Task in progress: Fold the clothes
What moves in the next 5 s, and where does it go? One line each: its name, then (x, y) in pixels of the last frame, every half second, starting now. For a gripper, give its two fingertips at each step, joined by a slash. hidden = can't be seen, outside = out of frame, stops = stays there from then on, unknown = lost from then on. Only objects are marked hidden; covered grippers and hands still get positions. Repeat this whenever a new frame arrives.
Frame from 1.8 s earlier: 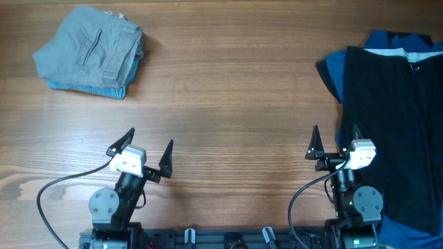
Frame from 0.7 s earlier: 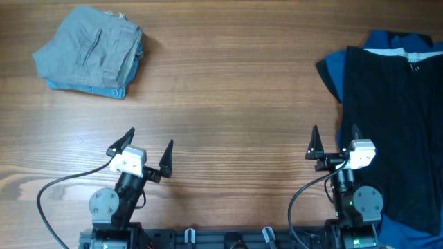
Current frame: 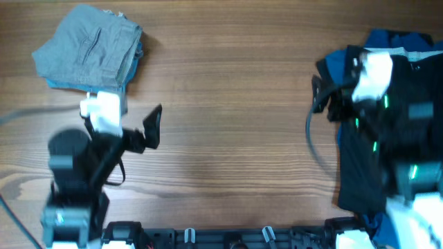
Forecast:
black shorts: (400, 137) (397, 132) (393, 127) (360, 104) (311, 118) (311, 118) (246, 109) (248, 109) (251, 109) (221, 100) (207, 92)
robot's left gripper: (119, 99)/(159, 108) (126, 89)/(163, 92) (128, 89)/(165, 92) (129, 89)/(166, 92) (176, 60)/(186, 63) (252, 89)/(262, 95) (178, 79)/(178, 79) (194, 78)/(205, 80) (205, 63)/(220, 67) (196, 62)/(196, 62) (148, 51)/(164, 47)
robot's right gripper: (313, 77)/(354, 73) (331, 41)/(358, 48) (350, 68)/(354, 70) (271, 34)/(272, 34) (296, 33)/(329, 36) (319, 57)/(351, 68) (313, 83)/(345, 94) (318, 88)/(320, 90) (293, 51)/(296, 54) (305, 74)/(315, 79) (280, 109)/(298, 114)

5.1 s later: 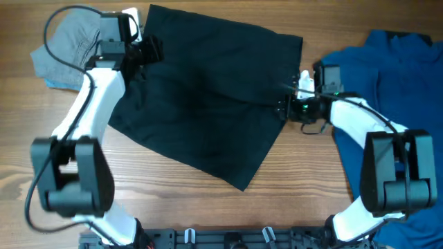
black shorts: (206, 91) (237, 91) (236, 93) (235, 95) (234, 97) (236, 96) (237, 96) (235, 99) (235, 99) (230, 92) (235, 91)
robot's left gripper: (143, 46)/(162, 42) (115, 99)/(147, 90) (137, 121)/(154, 120) (136, 135)/(136, 135) (121, 135)/(142, 132) (125, 138)/(145, 134) (144, 144)/(144, 143) (141, 156)/(152, 150) (144, 159)/(155, 153) (135, 142)/(135, 142) (129, 149)/(129, 149)
robot's right gripper: (273, 111)/(288, 114) (315, 92)/(329, 98) (315, 105)/(331, 112) (314, 106)/(332, 115) (286, 180)/(299, 189) (296, 178)/(297, 179) (302, 175)/(303, 176) (305, 166)/(305, 166) (305, 166)/(306, 166) (312, 149)/(313, 150) (336, 80)/(337, 80)

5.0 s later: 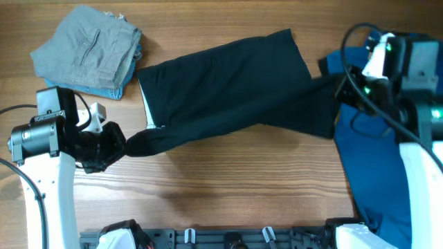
robot's left gripper: (129, 149)/(129, 149) (132, 110)/(132, 110) (123, 113)/(150, 99) (146, 112)/(148, 112) (140, 86)/(158, 81) (139, 77)/(156, 72) (144, 74)/(159, 70) (155, 77)/(162, 75) (146, 69)/(156, 66) (146, 75)/(155, 71) (152, 79)/(161, 76)
robot's right gripper: (336, 80)/(337, 80) (306, 43)/(307, 43) (305, 57)/(329, 61) (305, 110)/(306, 110) (306, 65)/(320, 68) (308, 40)/(309, 40) (295, 67)/(304, 69) stops

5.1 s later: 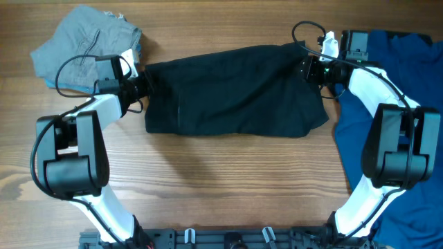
black shorts: (238, 93) (232, 91) (232, 87) (233, 85) (232, 85) (225, 93) (225, 102) (235, 103) (239, 106) (233, 117) (221, 128)
robot's left gripper: (153, 79)/(161, 76) (150, 72)/(150, 72) (150, 72)/(150, 72) (143, 64)/(144, 63) (163, 84)/(164, 84) (145, 117)/(149, 116) (184, 118)/(186, 118) (141, 120)/(166, 113) (153, 122)/(169, 116) (125, 107)/(125, 107) (230, 109)/(230, 109)
robot's right gripper: (295, 69)/(303, 71) (302, 49)/(320, 52) (289, 55)/(289, 55) (298, 34)/(303, 35) (302, 91)/(310, 94) (322, 139)/(324, 140) (270, 134)/(273, 135) (303, 109)/(309, 111) (280, 116)/(287, 119) stops

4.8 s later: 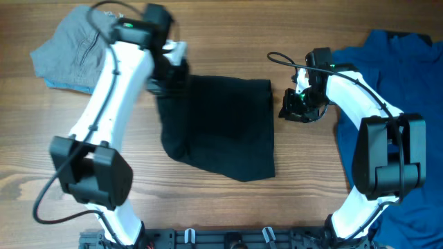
black shorts: (218, 126) (225, 131) (228, 132) (229, 131) (230, 130) (235, 120) (244, 107) (251, 105) (217, 90) (162, 68) (134, 55)
robot's left gripper: (186, 93)/(186, 93) (233, 123)/(264, 128) (207, 105)/(208, 105) (189, 142)/(200, 142) (184, 130)/(190, 129) (211, 148)/(211, 148) (197, 131)/(213, 121) (220, 131)/(238, 114) (238, 115)/(239, 115) (161, 31)/(161, 31) outside
robot's right gripper: (281, 116)/(286, 118) (281, 115)/(286, 117) (265, 95)/(268, 96) (263, 147)/(268, 148) (272, 111)/(272, 111) (256, 93)/(257, 92) (260, 102)/(263, 102) (266, 109)/(267, 108) (267, 113)/(267, 113) (268, 98)/(270, 98) (268, 113)/(270, 113)

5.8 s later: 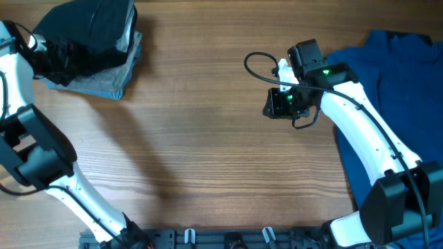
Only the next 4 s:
robot's left gripper: (78, 68)/(85, 44) (68, 27)/(68, 27) (66, 68)/(71, 62) (92, 86)/(138, 86) (88, 81)/(134, 79) (87, 82)/(133, 79) (87, 82)/(133, 79) (87, 82)/(133, 79) (72, 61)/(125, 67)
robot's right gripper: (264, 113)/(272, 114) (265, 114)/(273, 114) (272, 110)/(278, 110) (316, 146)/(358, 126) (322, 156)/(366, 136) (298, 152)/(336, 131) (288, 142)/(322, 125) stops

